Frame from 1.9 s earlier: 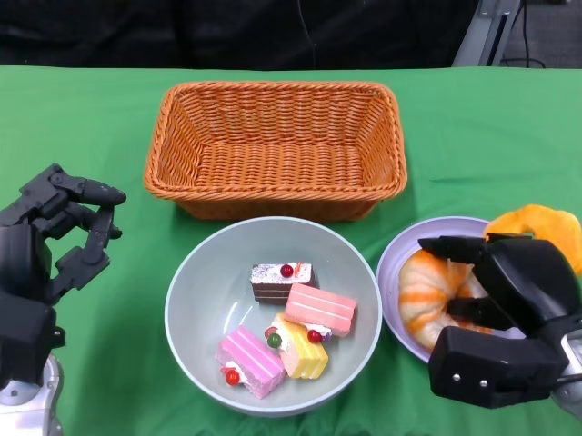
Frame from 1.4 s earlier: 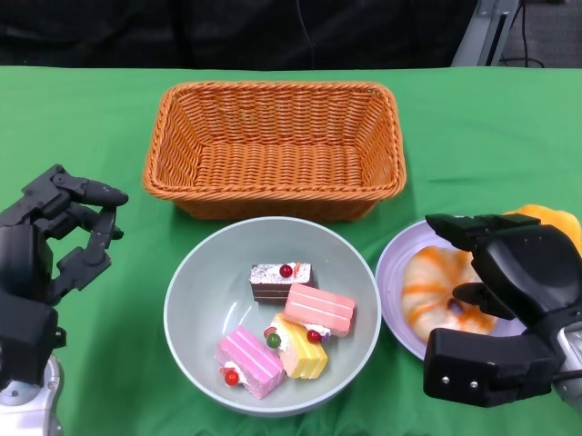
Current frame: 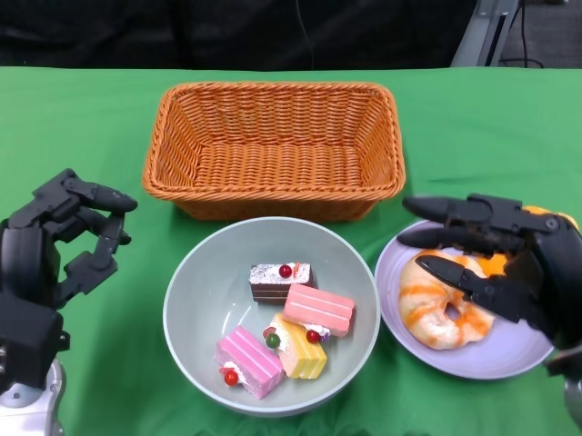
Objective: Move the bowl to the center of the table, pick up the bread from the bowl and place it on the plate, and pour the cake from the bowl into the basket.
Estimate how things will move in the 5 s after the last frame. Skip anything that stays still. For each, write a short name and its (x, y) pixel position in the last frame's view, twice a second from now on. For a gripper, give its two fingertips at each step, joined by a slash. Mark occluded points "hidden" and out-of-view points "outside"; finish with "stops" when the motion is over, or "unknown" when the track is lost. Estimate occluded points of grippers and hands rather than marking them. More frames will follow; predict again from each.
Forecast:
left robot gripper: (118, 216)/(136, 204) (120, 275)/(156, 231) (123, 334)/(175, 258) (123, 397)/(196, 299) (148, 415)/(223, 357) (174, 415)/(236, 375) (179, 413)/(237, 376) (183, 414)/(240, 379) (193, 418)/(247, 385) (209, 425)/(259, 390) (214, 425)/(266, 388)
right robot gripper: (416, 260)/(404, 203) (431, 262)/(418, 239) (446, 264)/(432, 275) (460, 264)/(447, 302) (458, 264)/(443, 301) (447, 269)/(432, 303) (444, 269)/(430, 303) (443, 269)/(429, 304) stops

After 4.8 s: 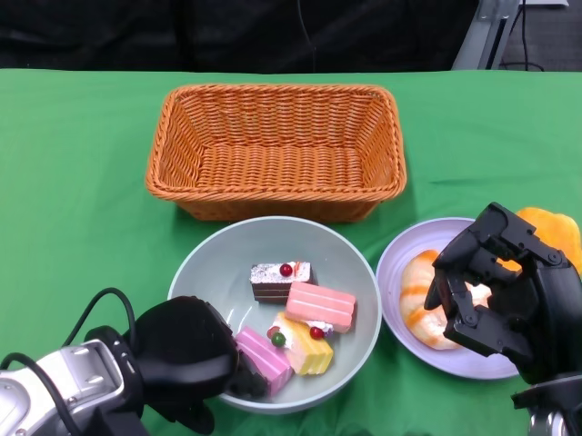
pale blue-gray bowl: (275, 314) (278, 310) (280, 305) (274, 290) (266, 278) (274, 273) (277, 205) (281, 137) (292, 93) (321, 60) (344, 48)
chocolate cake slice: (283, 282) (283, 278) (283, 272) (279, 261) (274, 253) (291, 246) (294, 179) (297, 112) (304, 74) (328, 48) (342, 49)
salmon-pink cake slice: (321, 308) (322, 302) (323, 294) (318, 277) (313, 262) (328, 262) (333, 195) (339, 128) (346, 78) (372, 41) (374, 27)
yellow cake slice: (303, 343) (306, 338) (309, 331) (308, 315) (304, 302) (313, 303) (320, 237) (327, 172) (336, 124) (360, 87) hidden
magenta-pink cake slice: (260, 362) (264, 357) (268, 352) (269, 338) (269, 327) (270, 321) (277, 258) (283, 194) (294, 150) (320, 111) hidden
left robot gripper: (212, 428)/(266, 389) (216, 421)/(266, 388) (223, 410)/(266, 385) (235, 387)/(266, 367) (237, 375)/(258, 346) (230, 366)/(245, 345) (239, 305)/(252, 283) (247, 243)/(259, 221) (269, 198)/(277, 160) (303, 162)/(309, 106) (336, 142)/(335, 69)
right robot gripper: (440, 272)/(427, 309) (441, 271)/(428, 307) (442, 271)/(428, 307) (441, 272)/(428, 308) (444, 272)/(430, 307) (441, 275)/(428, 310) (428, 287)/(416, 322) (416, 300)/(405, 333) (407, 312)/(397, 345) (404, 317)/(394, 351) (402, 319)/(392, 352)

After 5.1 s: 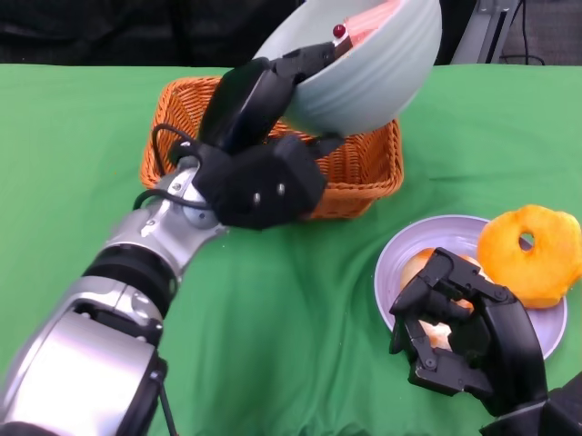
pale blue-gray bowl: (348, 46) (359, 47) (342, 37) (326, 27) (302, 28) (319, 15) (333, 11) (300, 49) (282, 100) (251, 181) (231, 253)
chocolate cake slice: (344, 51) hidden hidden (297, 153) (297, 153) (297, 153) (297, 153) (297, 153) hidden hidden (297, 153)
salmon-pink cake slice: (373, 25) hidden hidden hidden hidden (219, 159) (217, 158) (219, 158) hidden hidden (218, 159)
yellow cake slice: hidden hidden (316, 144) (304, 159) (299, 164) (299, 164) (296, 164) (298, 163) hidden hidden (298, 164)
magenta-pink cake slice: hidden hidden (303, 168) (320, 173) (326, 175) (326, 175) (323, 175) (326, 174) hidden hidden (325, 175)
left robot gripper: (343, 139)/(340, 62) (367, 114)/(318, 36) (336, 53)/(289, 27) (296, 14)/(288, 30) (266, 11)/(280, 39) (285, 2)/(261, 8) (319, 27)/(270, 0) (267, 124)/(263, 49) (236, 199)/(253, 172) (196, 273)/(210, 273) (177, 335)/(189, 339)
right robot gripper: (402, 319)/(392, 352) (402, 318)/(392, 352) (401, 319)/(391, 352) (400, 319)/(390, 353) (400, 316)/(389, 350) (400, 316)/(389, 350) (400, 316)/(389, 351) (403, 315)/(393, 349) (404, 314)/(394, 347) (410, 310)/(399, 344) (413, 307)/(402, 341)

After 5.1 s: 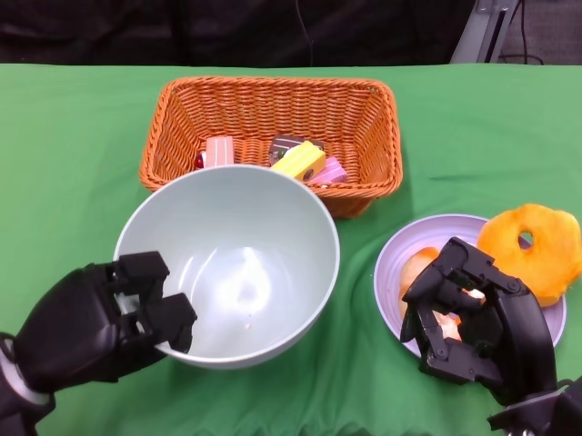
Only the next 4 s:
pale blue-gray bowl: (227, 266) (226, 275) (225, 284) (227, 291) (239, 289) (252, 287) (259, 285) stops
left robot gripper: (175, 347)/(186, 351) (178, 364)/(199, 355) (181, 380)/(212, 359) (189, 388)/(226, 361) (216, 359)/(245, 354) (244, 331)/(263, 347) (258, 325)/(271, 354) (253, 354)/(263, 382) (252, 370)/(261, 397)
right robot gripper: (414, 306)/(403, 341) (414, 306)/(403, 341) (414, 306)/(403, 341) (413, 308)/(403, 342) (409, 316)/(402, 351) (406, 324)/(401, 360) (394, 339)/(389, 367) (370, 363)/(361, 373) (362, 369)/(352, 371)

